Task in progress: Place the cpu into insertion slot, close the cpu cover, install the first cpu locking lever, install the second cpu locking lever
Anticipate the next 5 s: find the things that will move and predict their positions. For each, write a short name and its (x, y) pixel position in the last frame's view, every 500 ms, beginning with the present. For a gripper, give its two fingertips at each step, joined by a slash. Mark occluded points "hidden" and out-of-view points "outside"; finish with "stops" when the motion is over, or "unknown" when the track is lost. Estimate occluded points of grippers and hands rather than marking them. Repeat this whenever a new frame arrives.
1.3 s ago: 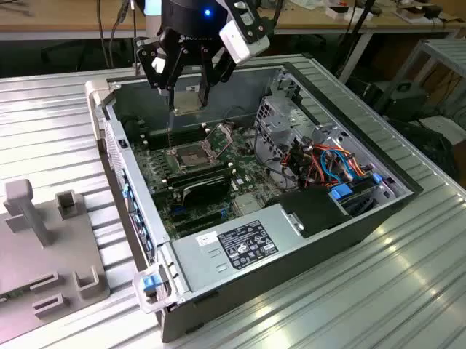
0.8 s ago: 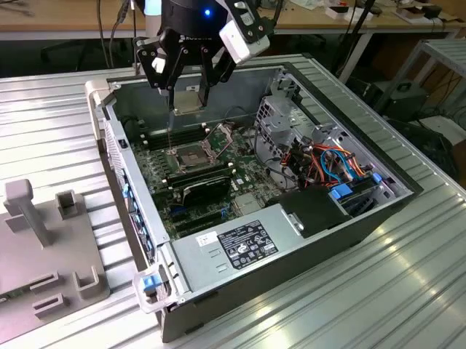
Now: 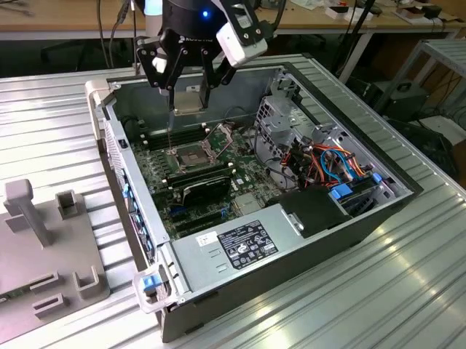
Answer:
square silver CPU: (188, 103) (191, 105) (195, 107) (199, 108) (200, 111) (201, 113) (201, 115) (201, 117) stops
gripper: (202, 105)/(173, 107) (203, 106)/(175, 106) (212, 107)/(185, 107) (214, 111)/(186, 109) (214, 114)/(187, 111) (215, 117)/(188, 112) (214, 121)/(189, 114) stops

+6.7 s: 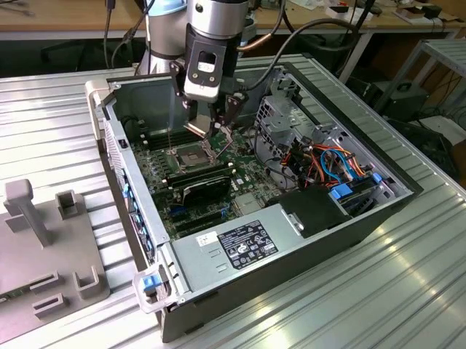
square silver CPU: (199, 126) (198, 125) (197, 126) (197, 130) (196, 134) (196, 135) (196, 135) (196, 136) (195, 137) (195, 140) (195, 143)
gripper: (212, 132)/(192, 120) (209, 129)/(190, 117) (209, 133)/(191, 120) (208, 137)/(192, 124) (207, 142)/(192, 128) (206, 143)/(192, 129) (206, 143)/(192, 129) (205, 143)/(192, 129) (203, 145)/(192, 131) (202, 147)/(191, 132) (202, 152)/(193, 137)

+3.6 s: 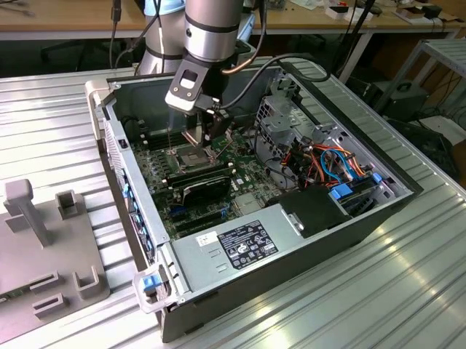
square silver CPU: (196, 136) (195, 138) (195, 140) (195, 143) (195, 143) (194, 144) (194, 146) (193, 148) (193, 149) stops
gripper: (205, 144)/(192, 129) (203, 146)/(191, 131) (202, 148)/(191, 133) (202, 152)/(192, 137) (201, 150)/(192, 135) (201, 150)/(192, 136) (199, 152)/(190, 137) (198, 154)/(190, 140) (197, 157)/(189, 143) stops

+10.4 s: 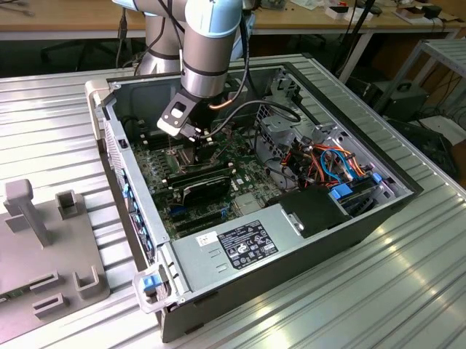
gripper: (197, 162)/(189, 148) (197, 162)/(189, 147) (198, 163)/(188, 146) (198, 163)/(188, 146) (198, 160)/(189, 143) (198, 156)/(190, 140) (196, 146)/(193, 142) stops

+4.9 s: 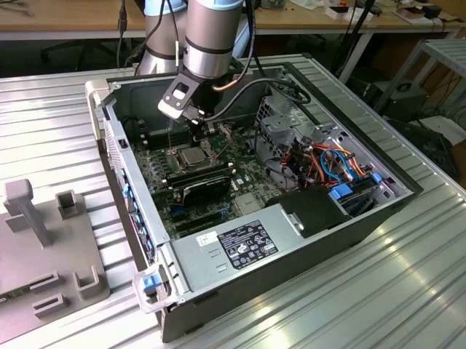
gripper: (195, 144)/(194, 144) (195, 138)/(195, 137) (196, 137)/(195, 137) (196, 137)/(195, 137) (196, 137)/(195, 137) (196, 137)/(195, 137) (203, 136)/(203, 136) (207, 134)/(207, 134) (211, 129)/(211, 129) (222, 127)/(222, 127) (235, 125)/(235, 124)

